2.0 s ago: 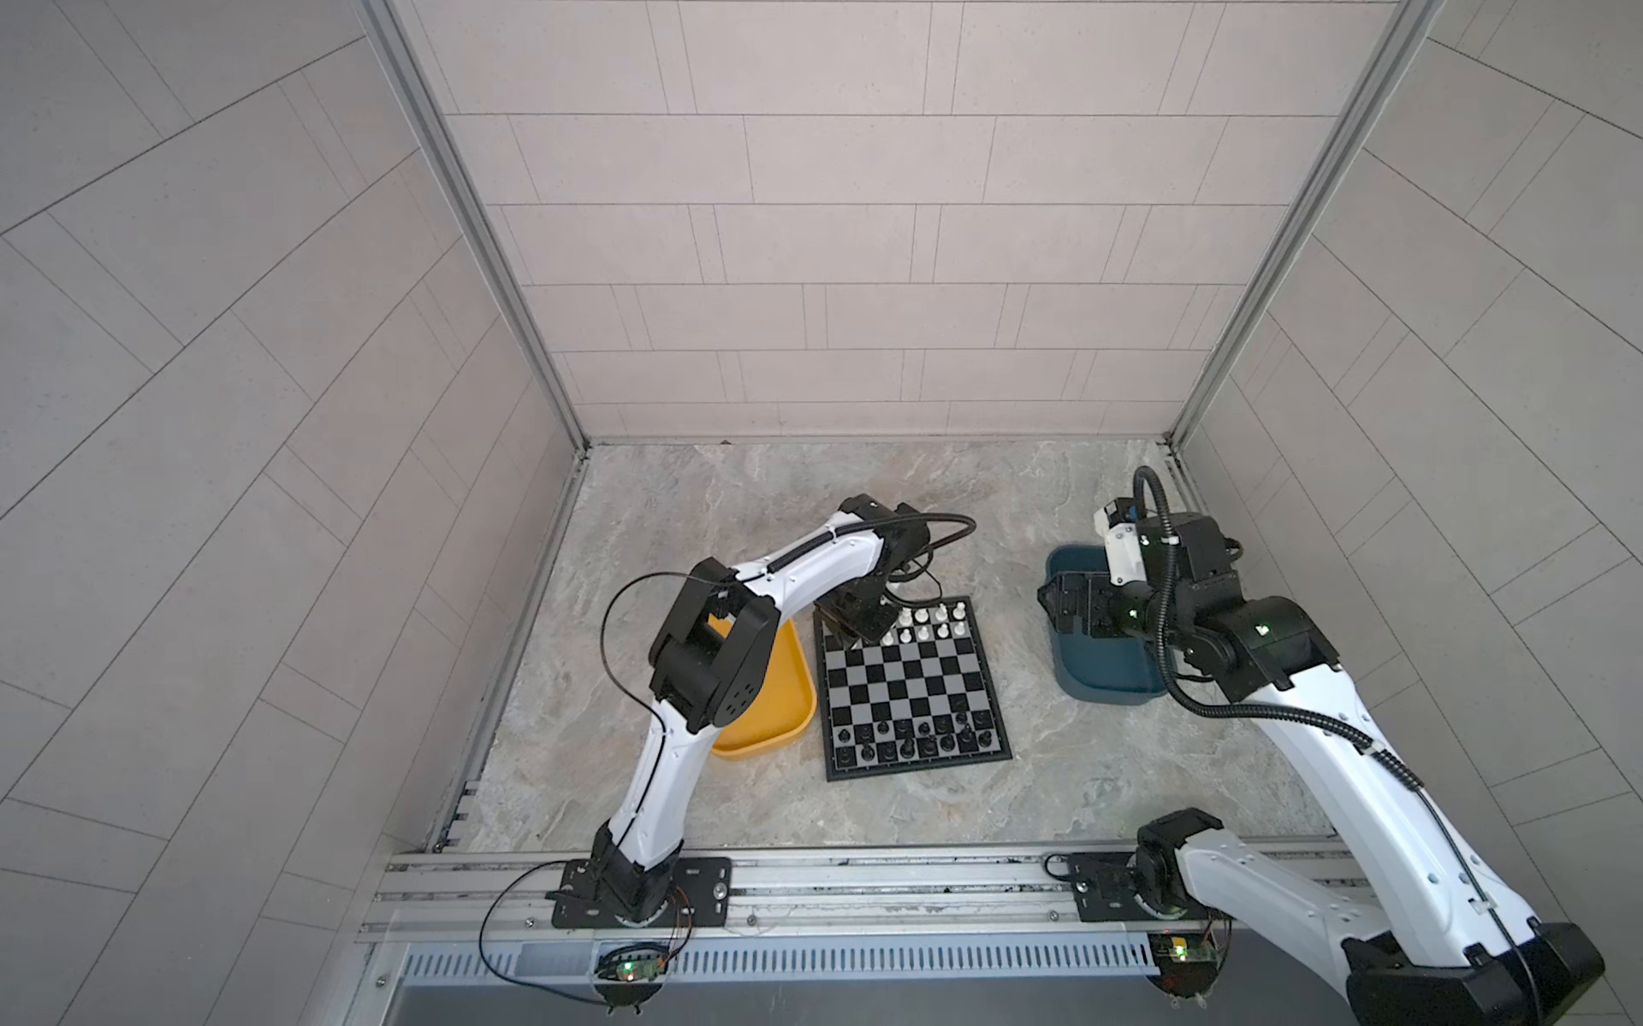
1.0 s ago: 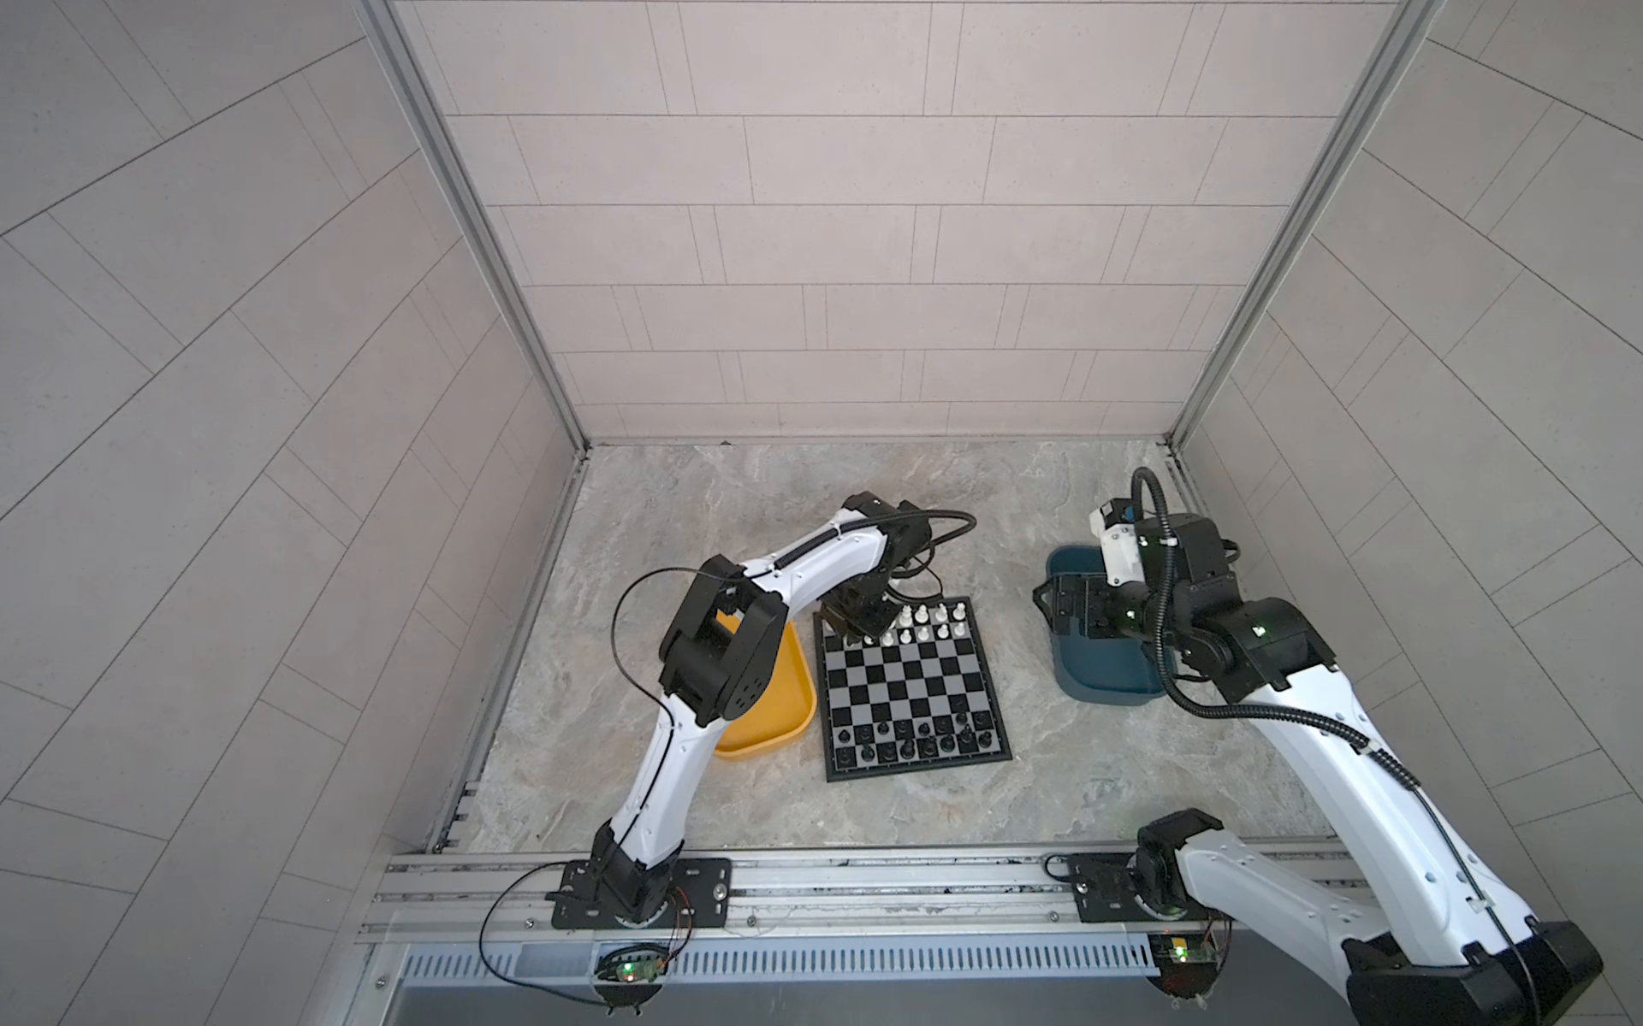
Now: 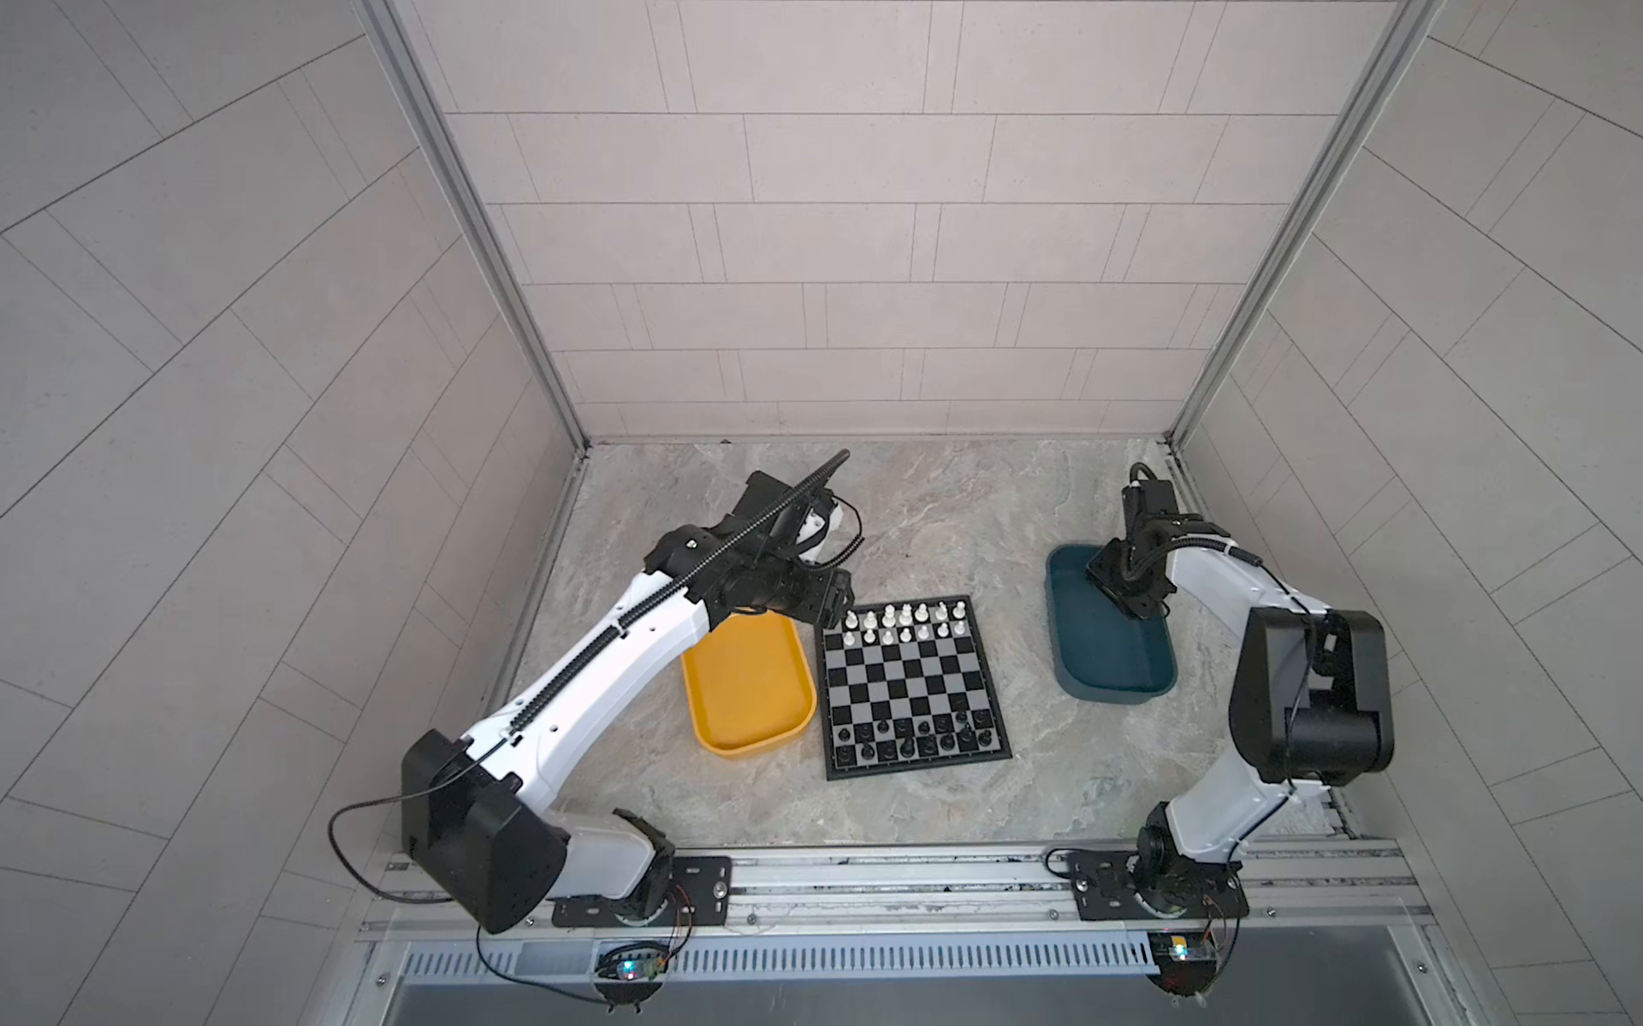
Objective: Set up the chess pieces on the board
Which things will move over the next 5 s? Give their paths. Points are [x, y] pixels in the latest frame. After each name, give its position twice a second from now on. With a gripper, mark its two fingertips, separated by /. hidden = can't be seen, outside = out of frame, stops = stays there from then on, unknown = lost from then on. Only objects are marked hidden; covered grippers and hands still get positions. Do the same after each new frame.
white chess pawn: hidden hidden hidden [1096, 580] [1096, 580] [1096, 580] [1099, 577] hidden hidden [921, 560] [907, 576]
left gripper: [834, 628]/[847, 610] [839, 644]/[855, 621] [844, 644]/[861, 619] [848, 644]/[866, 618] [850, 644]/[868, 618] [850, 644]/[868, 618] [850, 644]/[870, 616] [858, 634]/[877, 608] [862, 602]/[881, 583] [865, 574]/[877, 559] [894, 591]/[907, 571]
right gripper: [1088, 569]/[1099, 590] [1083, 569]/[1099, 593] [1088, 569]/[1099, 591] [1091, 570]/[1099, 590] [1091, 572]/[1099, 587] [1091, 575]/[1099, 587] [1094, 572]/[1101, 585] [1097, 567]/[1103, 580] [1040, 553]/[1043, 565] [924, 561]/[918, 574] [912, 578]/[904, 591]

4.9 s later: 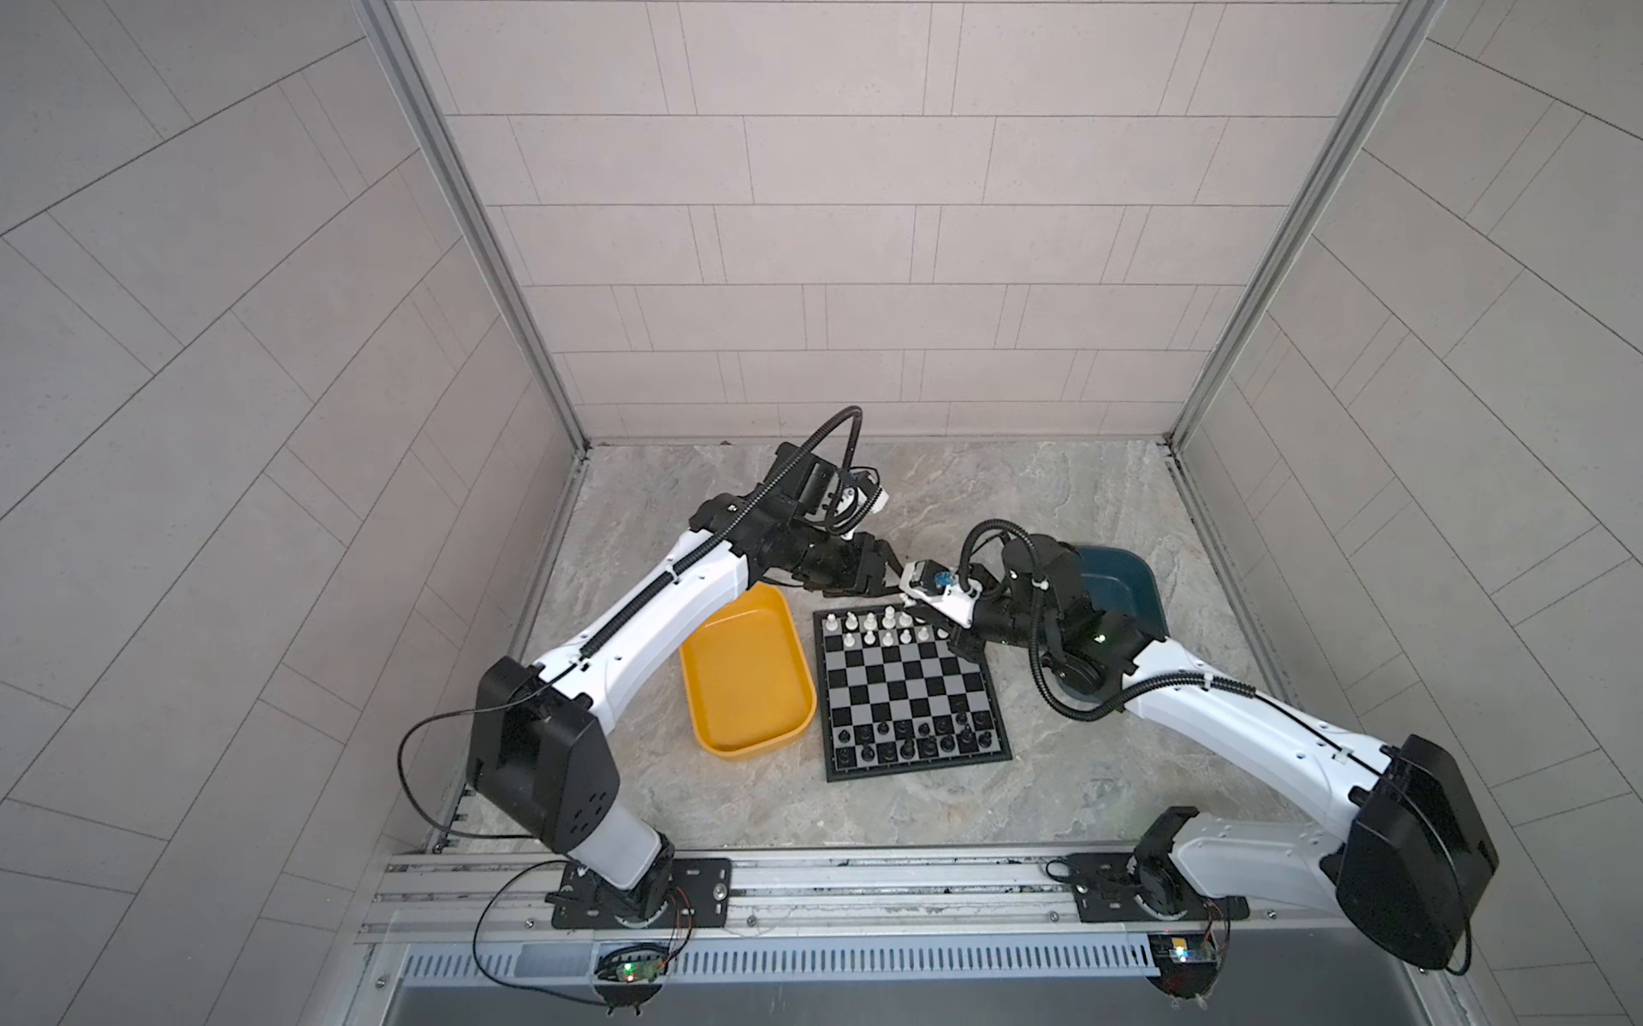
white chess pawn: [906, 575] [907, 580] [909, 586] [888, 600] hidden hidden hidden hidden [834, 641] stops
left gripper: [893, 590]/[906, 569] [896, 593]/[907, 576] [898, 597]/[909, 583] [882, 604]/[892, 593] [839, 634]/[853, 632] [828, 640]/[843, 641] [827, 639]/[842, 641] [824, 636]/[845, 641] [763, 536]/[752, 495] [588, 631]/[608, 621] [597, 613]/[619, 604]
right gripper: [911, 577]/[904, 590] [914, 582]/[906, 596] [916, 586]/[908, 602] [923, 616]/[952, 644] [984, 597]/[1018, 652] [1001, 595]/[1034, 655] [1004, 600]/[1037, 659] [1006, 595]/[1040, 654] [1081, 505]/[1083, 564] [1086, 590]/[1078, 618] [1077, 592]/[1069, 620]

